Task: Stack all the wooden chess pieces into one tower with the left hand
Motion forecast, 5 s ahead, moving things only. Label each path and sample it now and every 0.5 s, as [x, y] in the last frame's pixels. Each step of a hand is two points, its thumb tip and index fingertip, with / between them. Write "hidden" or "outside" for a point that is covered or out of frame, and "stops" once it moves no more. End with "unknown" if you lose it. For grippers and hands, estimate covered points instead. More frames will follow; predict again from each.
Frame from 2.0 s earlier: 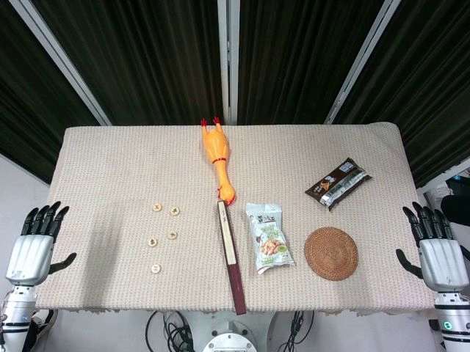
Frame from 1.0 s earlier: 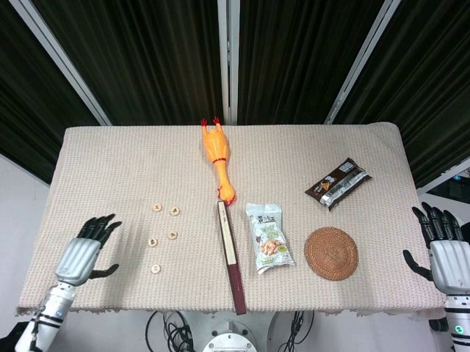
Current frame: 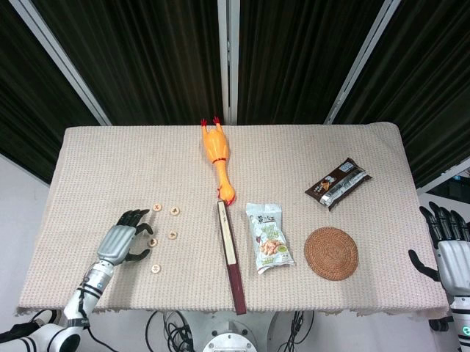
round wooden chess piece: [153, 243] [153, 243] [152, 243] [154, 227] [152, 212] [155, 208] stops
left robot hand: [148, 251]/[152, 233] [153, 249]/[155, 237] [152, 249]/[154, 238] [154, 232]/[156, 221] [151, 218]/[153, 207] [155, 213]/[157, 203] [156, 212]/[159, 199] [158, 212]/[162, 198] [152, 215]/[157, 194] [145, 220]/[150, 201] [148, 221]/[154, 203]
right robot hand: [410, 251]/[420, 208] [412, 249]/[422, 206] [413, 249]/[423, 206] [413, 249]/[424, 206] [415, 249]/[427, 205] [416, 249]/[428, 205] stops

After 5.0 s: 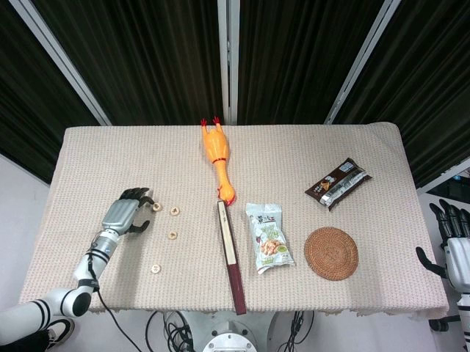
round wooden chess piece: [175, 211] [175, 211] [175, 211] [175, 211] [175, 211] [172, 210] [165, 205] [157, 206] stops
left robot hand: [148, 221]/[154, 203] [156, 219]/[162, 194] [173, 221]/[178, 203] [174, 220]/[178, 206] [173, 218]/[177, 206] [171, 216]/[175, 206] [164, 212]/[167, 201] [156, 212]/[159, 202] [156, 213]/[159, 203] [156, 212]/[160, 200] [159, 213]/[163, 200]

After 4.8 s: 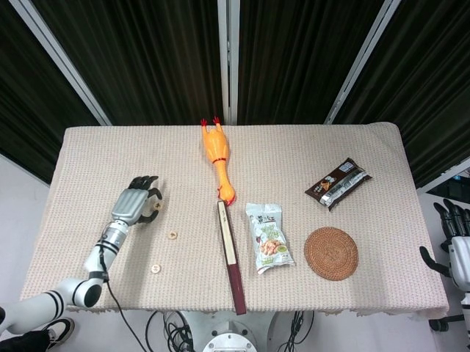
left robot hand: [156, 212]/[161, 199] [163, 215]/[167, 201] [162, 217]/[166, 204] [161, 219]/[165, 206] [159, 219]/[164, 206] [158, 219]/[163, 206] [158, 219]/[162, 206] [166, 226]/[171, 211] [172, 238]/[179, 223] [172, 240]/[177, 227] [171, 240]/[174, 229]

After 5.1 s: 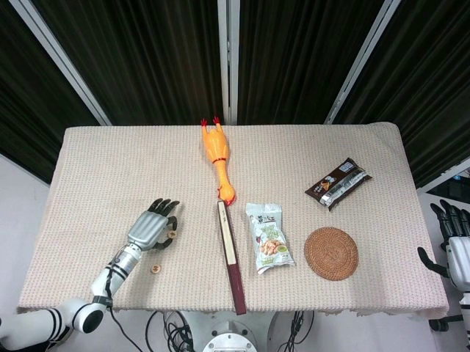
round wooden chess piece: [172, 235] [172, 226] [158, 208] stops
left robot hand: [171, 240]/[175, 230] [170, 232]/[174, 221] [157, 213]/[159, 202] [151, 211]/[153, 200] [151, 210]/[153, 200] [152, 210]/[154, 200] [153, 210]/[155, 201] [154, 210]/[156, 199] [154, 213]/[157, 199] [155, 245]/[159, 229] [156, 270]/[161, 253]

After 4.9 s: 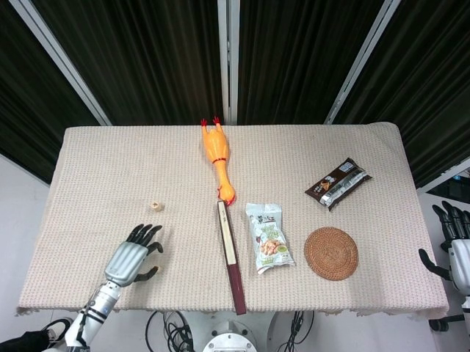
round wooden chess piece: [156, 269] [156, 269] [156, 269] [156, 270] [156, 267] [147, 249] [146, 220] [150, 206] stops
left robot hand: [156, 268]/[162, 252] [154, 277]/[159, 261] [153, 275]/[156, 262] [153, 275]/[155, 264] [152, 272]/[154, 262] [144, 254]/[145, 243] [143, 225]/[144, 215] [147, 211]/[148, 201] stops

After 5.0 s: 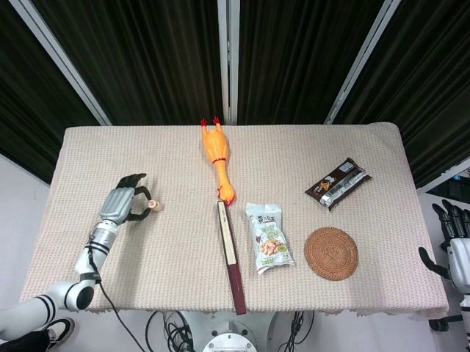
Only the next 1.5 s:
left robot hand: [149, 209]/[150, 199] [151, 209]/[151, 199] [150, 209]/[152, 195] [123, 220]/[125, 188]

